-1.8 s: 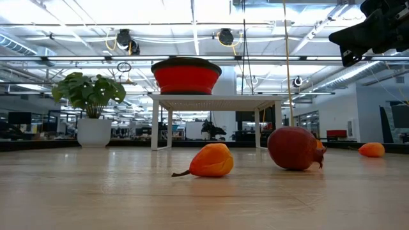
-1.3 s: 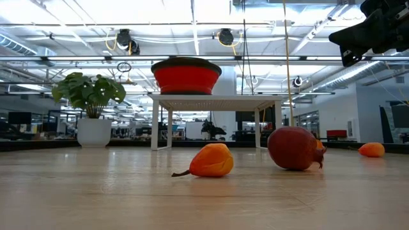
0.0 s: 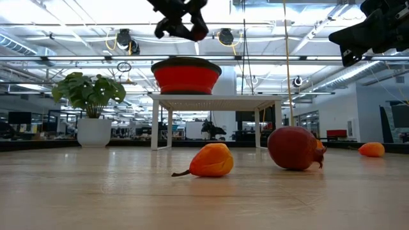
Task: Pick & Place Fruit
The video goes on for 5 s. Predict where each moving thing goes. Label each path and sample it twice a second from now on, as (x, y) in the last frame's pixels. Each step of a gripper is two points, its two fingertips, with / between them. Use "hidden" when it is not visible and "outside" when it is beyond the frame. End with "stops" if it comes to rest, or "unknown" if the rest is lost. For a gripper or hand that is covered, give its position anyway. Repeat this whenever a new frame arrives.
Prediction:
robot's left gripper: (196, 37)/(207, 31) (200, 54)/(210, 53) (181, 65)/(190, 65) (167, 63)/(174, 62) (167, 64)/(175, 63) (166, 66)/(175, 64) (165, 64)/(175, 62) (157, 35)/(167, 29) (169, 16)/(172, 12) (178, 6)/(178, 6) (185, 18)/(186, 17)
robot's right gripper: (330, 39)/(330, 39) (330, 39)/(330, 39) (330, 40)/(330, 40) (330, 40)/(330, 40) (330, 40)/(330, 40) (330, 40)/(330, 40) (330, 40)/(330, 40) (330, 40)/(330, 40) (330, 40)/(330, 40) (336, 36)/(336, 36) (324, 50)/(324, 51)

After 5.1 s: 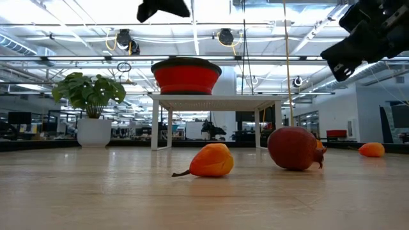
red-orange pear: (371, 150) (371, 150) (371, 150) (371, 150) (371, 150) (371, 150) (371, 150) (371, 150) (371, 150) (349, 118) hidden
robot's left gripper: (187, 16)/(187, 16) (168, 17)/(168, 17) (152, 17)/(152, 16) (136, 26)/(136, 25) (132, 33)/(131, 32) (132, 33)/(132, 31) (133, 30)/(132, 28) stops
robot's right gripper: (322, 56)/(322, 56) (315, 58)/(315, 59) (336, 76)/(336, 76) (360, 106)/(360, 106) (381, 113)/(374, 116) (377, 121)/(364, 126) (369, 140)/(360, 141) (375, 155)/(368, 155) (374, 158)/(370, 158) (359, 137)/(358, 141) (291, 7)/(285, 23)

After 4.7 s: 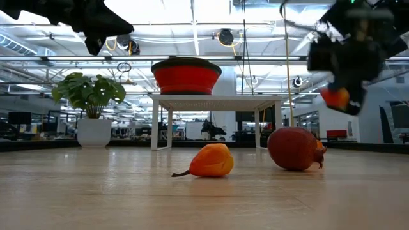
red-orange pear: (335, 96) hidden hidden hidden hidden hidden (287, 6) (288, 8) (288, 9) (287, 5) (277, 3)
robot's left gripper: (133, 29)/(133, 27) (134, 27)/(134, 26) (134, 27)/(134, 26) (133, 26)/(133, 24) (139, 8)/(139, 6) outside outside outside outside outside (267, 2)/outside
robot's right gripper: (327, 91)/(326, 103) outside outside outside outside outside outside/(275, 12) (283, 5)/(276, 18) (283, 3)/(276, 16) outside/(275, 12) outside/(265, 10)

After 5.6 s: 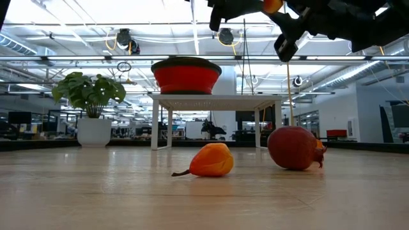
red-orange pear: (273, 3) (272, 6) (272, 7) (271, 8) (259, 6) (235, 7) (219, 23) (204, 44) (195, 56) hidden hidden
robot's left gripper: (267, 4)/outside outside outside outside outside outside (220, 14)/(220, 14) (205, 38)/(205, 38) (198, 51)/(198, 51) (194, 56)/(194, 56) (192, 65)/(192, 65)
robot's right gripper: outside/(262, 9) outside/(261, 12) outside/(261, 12) outside/(259, 16) outside/(258, 23) (270, 10)/(261, 32) (273, 11)/(270, 17) (277, 8)/(277, 8) (273, 13)/(272, 13) stops

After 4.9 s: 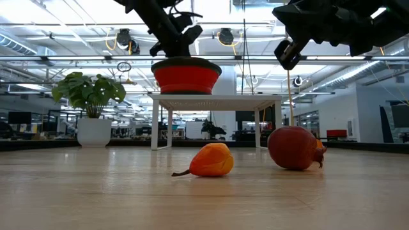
robot's left gripper: (192, 65)/(192, 65) (190, 66)/(190, 66) (189, 69)/(189, 69) (192, 70)/(192, 70) (190, 71)/(194, 70) (184, 43)/(190, 40) (184, 22)/(185, 20) (194, 13)/(194, 13) (194, 15)/(195, 15) (154, 18)/(154, 17) (126, 22)/(126, 21)
robot's right gripper: (273, 13)/(272, 13) (273, 13)/(272, 13) (273, 13)/(272, 13) (272, 13)/(272, 13) (272, 13)/(272, 13) (272, 13)/(272, 13) (273, 13)/(272, 13) (273, 12)/(273, 13) outside (281, 18)/(281, 19) (287, 36)/(286, 37)

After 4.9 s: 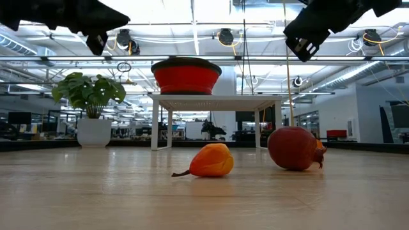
small orange fruit: (313, 148) (313, 148) (313, 148) (313, 148) (313, 148) (313, 148) hidden hidden hidden (272, 100) (243, 44)
robot's left gripper: (129, 19)/(129, 18) (120, 23)/(119, 23) (118, 21)/(117, 19) (119, 22)/(118, 20) (121, 27)/(121, 25) (121, 27)/(121, 25) (121, 30)/(120, 28) (121, 30)/(120, 28) (121, 29)/(121, 27) (123, 20)/(122, 18) (123, 12)/(123, 10)
robot's right gripper: (286, 33)/(286, 34) (298, 71)/(298, 71) (307, 94)/(306, 94) (316, 92)/(301, 97) (308, 113)/(284, 119) (312, 143)/(287, 143) (315, 156)/(292, 154) (314, 159)/(296, 157) (309, 156)/(296, 155) (272, 107)/(263, 105) (238, 45)/(238, 40)

